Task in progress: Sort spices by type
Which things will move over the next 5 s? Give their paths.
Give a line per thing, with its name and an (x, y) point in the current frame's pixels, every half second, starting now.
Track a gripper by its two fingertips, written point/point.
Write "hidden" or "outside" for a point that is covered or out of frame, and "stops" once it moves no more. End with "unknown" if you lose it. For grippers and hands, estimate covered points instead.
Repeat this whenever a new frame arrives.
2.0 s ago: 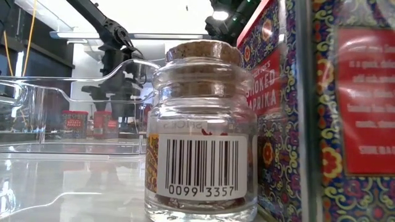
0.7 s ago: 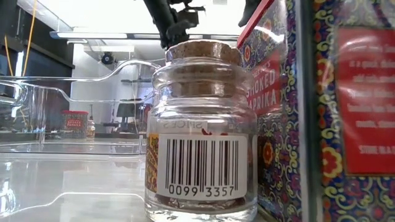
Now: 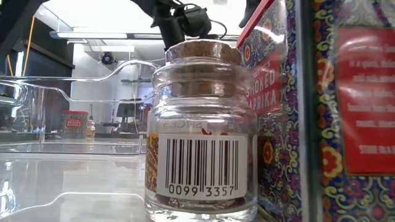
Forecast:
smoked paprika tin: (74, 125) (74, 125) (74, 125) (74, 125) (74, 125) (73, 124) (72, 124) (73, 124) (80, 124) (113, 125) (123, 125)
robot's left gripper: (193, 94)/(191, 98) (195, 108)/(192, 113) (195, 101)/(193, 108) (186, 74)/(189, 73) (98, 93)/(107, 92) (69, 103)/(78, 106) (77, 105)/(81, 109) (73, 113)/(77, 118) (82, 115)/(87, 118) (114, 110)/(121, 110) (135, 91)/(137, 90)
robot's right gripper: (239, 33)/(239, 33) (239, 34)/(239, 34) (239, 32)/(239, 32) (239, 33)/(239, 33) (239, 32)/(239, 32) (233, 39)/(233, 39) (227, 48)/(227, 48) (226, 48)/(226, 48) (225, 47)/(225, 47) stops

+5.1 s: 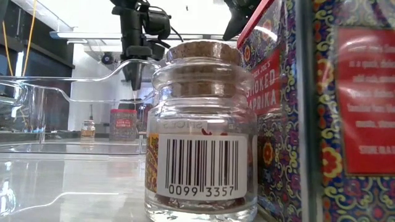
smoked paprika tin: (123, 125) (123, 125) (123, 125) (123, 125) (123, 125) (149, 93) hidden hidden hidden hidden hidden
robot's left gripper: (135, 91)/(138, 90) (122, 103)/(126, 102) (125, 103)/(132, 102) (124, 115)/(126, 113) (121, 124)/(123, 122) (141, 96)/(144, 95) (188, 64)/(190, 60) (189, 98)/(188, 97) (189, 113)/(188, 114) (191, 111)/(190, 113) (196, 110)/(195, 112)
robot's right gripper: (223, 46)/(223, 46) (223, 46)/(223, 46) (223, 46)/(223, 46) (223, 46)/(223, 46) (223, 46)/(223, 46) (233, 32)/(233, 32) (239, 22)/(239, 22) stops

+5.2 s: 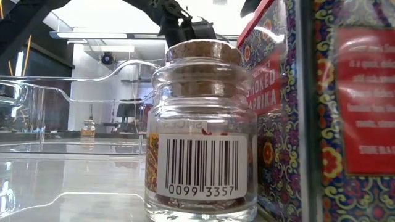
robot's left gripper: (193, 103)/(193, 107) (187, 78)/(184, 69) (127, 71)/(127, 57) (78, 86)/(88, 63) (54, 30)/(67, 1) outside outside outside outside (143, 26)/(150, 11) (177, 78)/(178, 72)
robot's right gripper: (239, 24)/(239, 24) (239, 24)/(239, 24) (238, 23)/(238, 23) (225, 28)/(225, 28) (225, 26)/(225, 26) (231, 18)/(231, 18) (230, 17)/(230, 17) (230, 17)/(230, 17) (235, 19)/(235, 19) outside outside

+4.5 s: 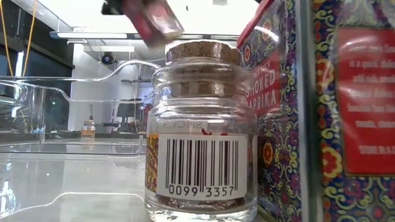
robot's left gripper: (143, 26)/(150, 11) (177, 78)/(178, 72) (185, 109)/(184, 107) (190, 105)/(189, 104) (209, 80)/(209, 78) (224, 105)/(224, 105) (208, 118)/(208, 118) (211, 75)/(211, 75) (167, 28)/(167, 28) (150, 30)/(150, 30) (149, 27)/(149, 27)
robot's right gripper: outside outside outside outside (234, 0)/(234, 0) (234, 0)/(234, 0) (234, 0)/(234, 0) outside outside outside/(293, 26) outside/(357, 42)

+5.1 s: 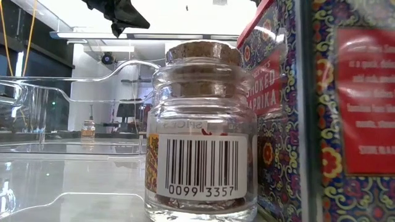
smoked paprika tin: (325, 111) (326, 111) (327, 111) (319, 110) (263, 62) (211, 25) (223, 79) (226, 110) (225, 127) stops
glass saffron jar with cork: (202, 134) (201, 134) (201, 134) (195, 134) (175, 134) (156, 134) stops
robot's left gripper: (149, 27)/(149, 27) (149, 27)/(149, 27) (149, 27)/(149, 27) (150, 26)/(150, 26) (150, 20)/(150, 20) (152, 4)/(152, 4) outside outside outside (150, 1)/(150, 1) (129, 7)/(129, 7)
robot's right gripper: (241, 29)/(378, 66) (241, 51)/(376, 89) (226, 42)/(371, 90) (246, 72)/(342, 103) outside (195, 27)/(212, 39) (225, 77)/(226, 82) (234, 106)/(232, 110) (236, 112)/(233, 114) (235, 94)/(234, 99) (234, 66)/(234, 66)

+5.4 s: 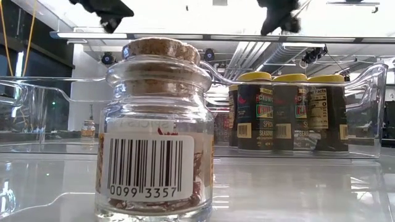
robot's left gripper: (134, 15)/(134, 15) (154, 16)/(154, 16) (157, 16)/(157, 16) (162, 9)/(162, 9) (162, 9)/(162, 9) (161, 8)/(161, 8) (158, 1)/(158, 1) (138, 5)/(138, 5) (101, 26)/(101, 26) (100, 30)/(100, 30) (105, 27)/(105, 27)
robot's right gripper: (261, 43)/(261, 43) (313, 42)/(313, 43) outside outside outside outside outside outside/(361, 10) (177, 27)/(178, 27) (201, 41)/(202, 43) (208, 73)/(207, 85)

